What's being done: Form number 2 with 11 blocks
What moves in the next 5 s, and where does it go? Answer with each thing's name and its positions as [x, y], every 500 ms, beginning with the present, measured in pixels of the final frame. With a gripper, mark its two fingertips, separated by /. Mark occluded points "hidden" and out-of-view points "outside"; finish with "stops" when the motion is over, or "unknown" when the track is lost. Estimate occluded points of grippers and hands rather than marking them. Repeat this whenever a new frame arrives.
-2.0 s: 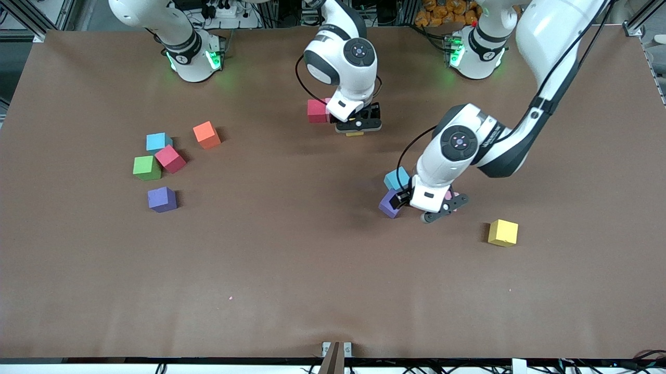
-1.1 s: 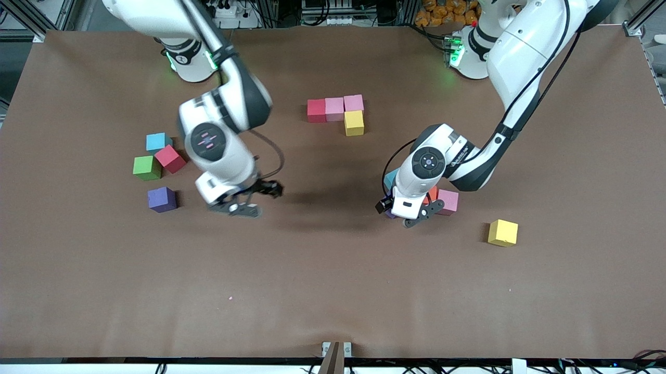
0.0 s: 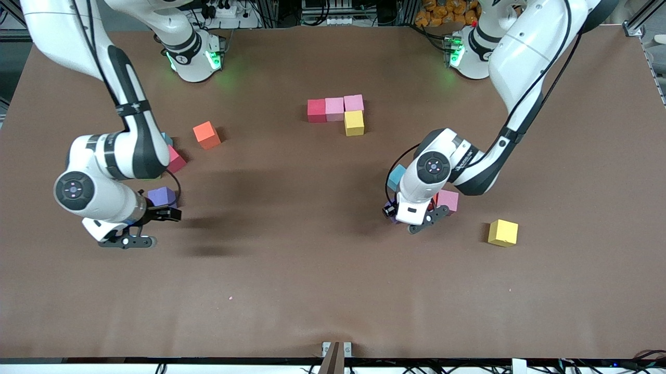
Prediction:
purple block 2: [162, 199] [162, 199] [162, 199] [162, 199] [162, 199] [162, 199] [162, 199] [162, 199] [165, 200] [169, 201] [177, 201]
robot's left gripper: [391, 215]/[406, 206] [386, 210]/[403, 202] [349, 173]/[367, 169] [346, 154]/[363, 151] [347, 147]/[364, 146] [349, 145]/[365, 143] [346, 141]/[362, 141] [346, 139]/[362, 139] [346, 138]/[362, 138] [343, 140]/[368, 138] [353, 154]/[380, 150]
robot's right gripper: [145, 218]/[176, 219] [131, 225]/[162, 220] [145, 214]/[174, 205] [148, 208]/[175, 198] [145, 208]/[172, 197] [143, 205]/[170, 195] [144, 201]/[171, 193] [145, 201]/[172, 193] [150, 201]/[171, 195] [160, 202]/[177, 195] [164, 207]/[177, 194]

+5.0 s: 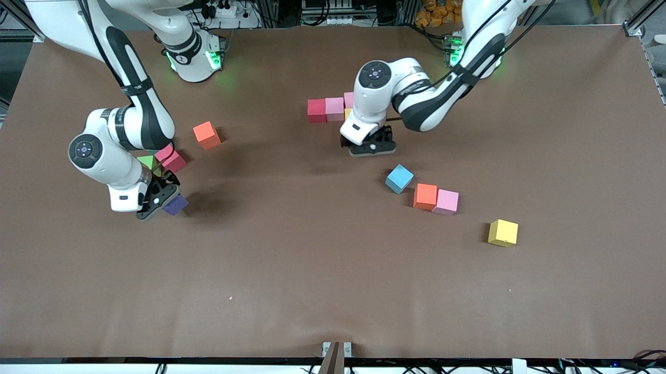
purple block 2: [173, 202] [219, 191] [265, 176] [296, 154] [312, 140] [321, 139] [330, 138] [332, 138] stops
robot's left gripper: [352, 151]/[379, 148] [380, 181]/[406, 172] [391, 189]/[413, 175] [393, 186]/[415, 171] [396, 185]/[416, 167] [396, 183]/[415, 165] [397, 185]/[416, 166] [398, 184]/[416, 166] [398, 184]/[416, 166] [397, 184]/[414, 168] [399, 185]/[411, 173]
robot's right gripper: [162, 206]/[176, 194] [202, 205]/[210, 189] [261, 183]/[262, 167] [296, 158]/[294, 143] [315, 142]/[313, 128] [327, 145]/[325, 131] [330, 144]/[328, 130] [332, 142]/[330, 129] [335, 142]/[333, 130] [337, 144]/[335, 131] [338, 147]/[336, 125]

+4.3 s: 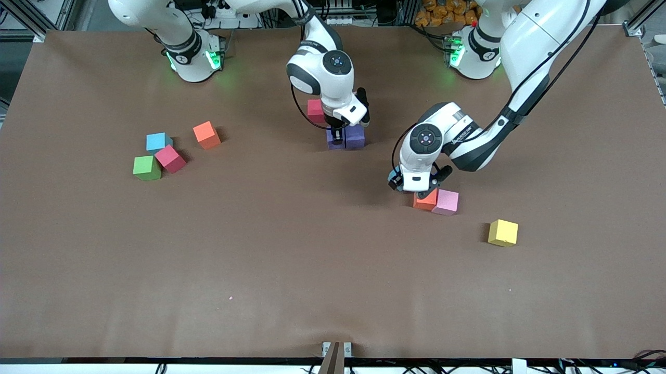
light blue block: [399, 179] [396, 182] [393, 185] [388, 188] [368, 183] [339, 166] [325, 156] [316, 149] [307, 142] [312, 140] [316, 138]
robot's left gripper: [398, 184]/[415, 167] [398, 184]/[412, 170] [398, 191]/[408, 179] [389, 195]/[396, 181] [368, 190]/[373, 174] [339, 173]/[343, 157] [320, 161]/[322, 145] [312, 152]/[312, 136] [309, 149]/[308, 133] [314, 147]/[314, 132] [317, 144]/[317, 129]
robot's right gripper: [336, 143]/[335, 130] [337, 146]/[335, 127] [338, 146]/[335, 123] [332, 149]/[332, 126] [282, 193]/[291, 167] [229, 218]/[247, 194] [178, 226]/[202, 205] [146, 220]/[173, 205] [125, 200]/[153, 190] [112, 181]/[139, 175] [125, 178]/[150, 174]

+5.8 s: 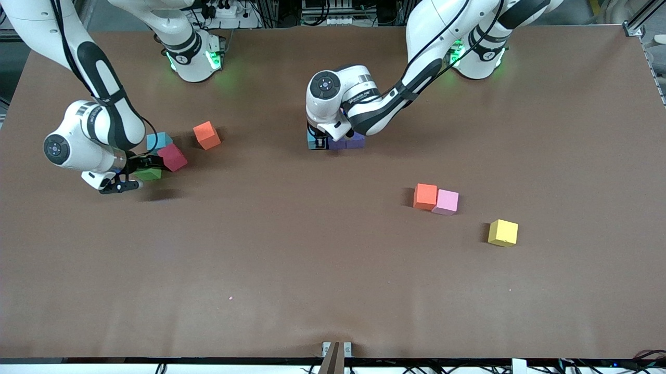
green block: [147, 168] [147, 168] [144, 170] [135, 177] [133, 184] [144, 187] [181, 189] [237, 181] [270, 174] [300, 169] [317, 166]
robot's left gripper: [318, 144]/[318, 130] [320, 144]/[320, 129] [320, 145]/[320, 131] [320, 145]/[320, 131] [321, 145]/[320, 131] [320, 149]/[319, 126] [321, 148]/[321, 123] [352, 180]/[353, 152] [394, 210]/[399, 182] [412, 216]/[420, 188] [414, 217]/[419, 188]
robot's right gripper: [138, 169]/[162, 165] [137, 169]/[161, 165] [140, 168]/[155, 166] [131, 175]/[145, 173] [125, 183]/[141, 180] [136, 188]/[152, 184] [174, 188]/[191, 185] [229, 179]/[246, 176] [258, 174]/[275, 169] [296, 166]/[312, 163] [310, 166]/[326, 164]

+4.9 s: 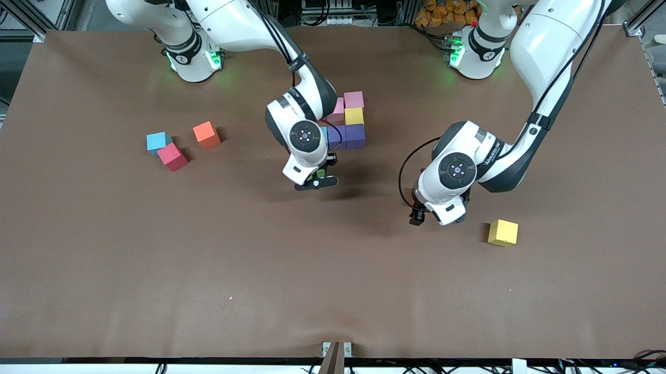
robot's left gripper: [413, 216]/[419, 188] [413, 216]/[418, 188] [410, 214]/[415, 187] [411, 211]/[416, 183] [418, 208]/[423, 180] stops
robot's right gripper: [308, 168]/[323, 166] [313, 162]/[328, 160] [311, 163]/[326, 161] [311, 163]/[326, 161] [310, 161]/[325, 159] [311, 159]/[326, 157] [312, 157]/[327, 155] [313, 156]/[328, 154] [308, 155]/[333, 151] [307, 153]/[334, 150] [270, 180]/[298, 180]

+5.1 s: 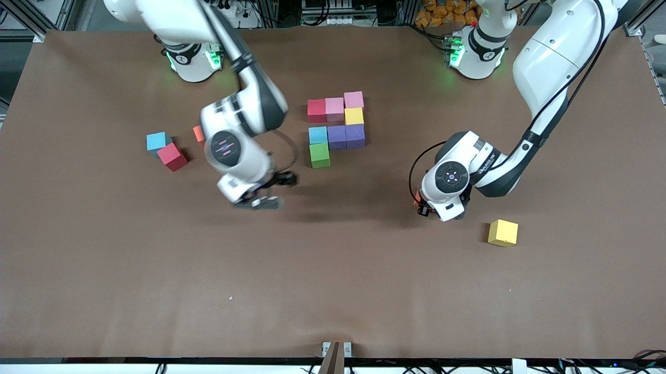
orange block: [426, 197] [417, 203] [394, 203] [369, 202] [354, 198] [343, 192] [337, 186] [334, 182] [330, 178] [325, 176] [322, 175]
robot's left gripper: [422, 206]/[427, 189] [415, 211]/[418, 194] [396, 214]/[398, 196] [368, 214]/[367, 196] [353, 208]/[351, 190] [337, 199]/[344, 183] [326, 187]/[342, 180] [327, 188]/[344, 183] [320, 183]/[337, 180] [315, 180]/[332, 178] [313, 178]/[330, 177]
robot's right gripper: [261, 184]/[290, 184] [197, 197]/[226, 194] [181, 172]/[209, 167] [174, 165]/[200, 156] [151, 168]/[175, 155] [160, 164]/[183, 151] [158, 168]/[180, 153] [158, 164]/[180, 150] [159, 163]/[180, 149] [162, 162]/[179, 151] [163, 164]/[177, 155]

